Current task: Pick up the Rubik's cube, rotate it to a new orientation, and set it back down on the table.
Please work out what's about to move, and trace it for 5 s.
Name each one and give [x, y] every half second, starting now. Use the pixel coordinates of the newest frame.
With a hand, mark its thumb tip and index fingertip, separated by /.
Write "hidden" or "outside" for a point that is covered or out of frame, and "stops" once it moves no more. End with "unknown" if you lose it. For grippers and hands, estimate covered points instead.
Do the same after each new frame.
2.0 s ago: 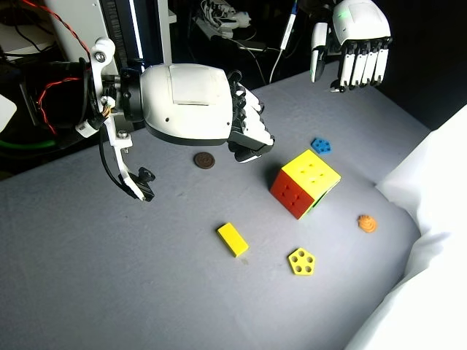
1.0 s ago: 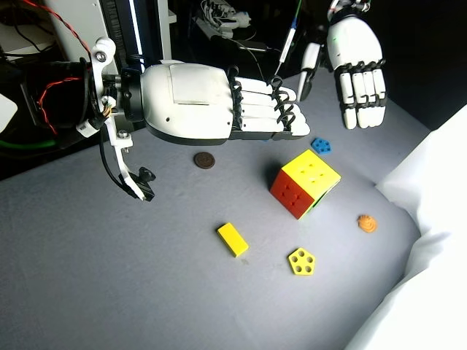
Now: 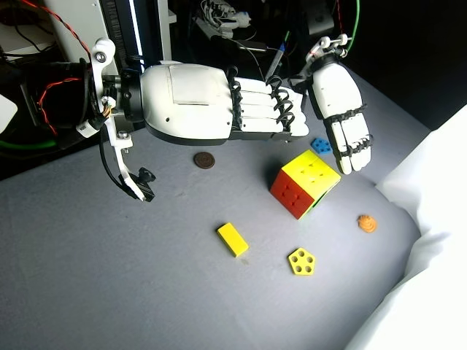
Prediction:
right robot hand: [293, 133]/[347, 173] [293, 148]/[348, 184] [293, 157]/[347, 193] [291, 161]/[344, 196] [289, 164]/[341, 200] [287, 166]/[340, 203] [287, 167]/[340, 203] [287, 167]/[341, 203] [288, 167]/[341, 203] [288, 167]/[336, 202] [284, 158]/[330, 199]

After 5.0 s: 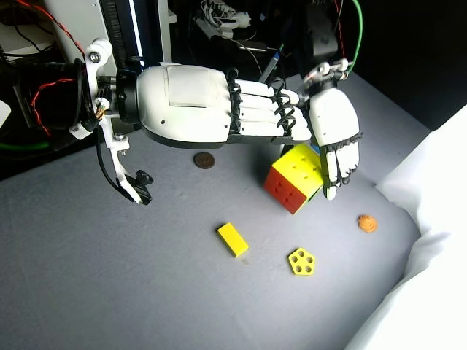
Rubik's cube: [298, 178] [298, 164] [302, 160] [306, 159] [306, 158] [308, 157] [309, 157] [309, 156] [313, 156] [318, 156] [319, 157]
left robot hand: [232, 96]/[298, 99] [233, 101]/[291, 120] [239, 118]/[289, 133] [243, 122]/[292, 136] [243, 125]/[291, 139] [242, 128]/[288, 142] [242, 131]/[285, 144] [242, 135]/[282, 148] [245, 138]/[285, 150] [251, 141]/[290, 152] [253, 145]/[289, 157]
right robot hand: [284, 158]/[330, 199] [286, 139]/[335, 186] [287, 131]/[341, 182] [289, 131]/[344, 182] [287, 132]/[343, 181] [289, 134]/[347, 180] [290, 136]/[350, 179] [290, 136]/[350, 179] [293, 137]/[354, 179] [297, 137]/[360, 178] [297, 137]/[360, 178]

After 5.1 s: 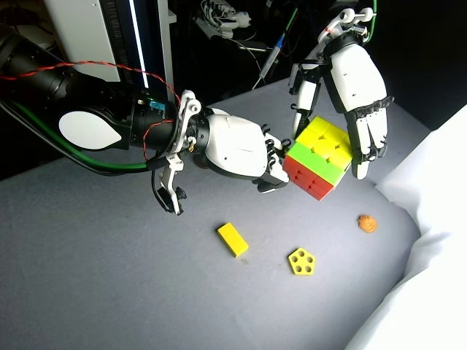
Rubik's cube: [319, 157] [316, 157] [306, 158] [298, 162] [286, 166] [283, 169] [281, 170] [281, 173] stops
left robot hand: [254, 146]/[288, 158] [241, 153]/[275, 171] [225, 150]/[264, 173] [233, 133]/[285, 152] [232, 131]/[289, 148] [232, 131]/[288, 149] [232, 131]/[287, 148] [231, 131]/[286, 148] [231, 131]/[285, 149] [231, 132]/[282, 148] [231, 139]/[256, 152]
right robot hand: [297, 137]/[360, 178] [295, 137]/[358, 178] [286, 137]/[346, 180] [278, 142]/[334, 182] [270, 146]/[319, 185] [269, 148]/[316, 186] [268, 149]/[313, 186] [265, 148]/[317, 185] [260, 147]/[321, 184] [263, 135]/[336, 176] [260, 121]/[287, 154]

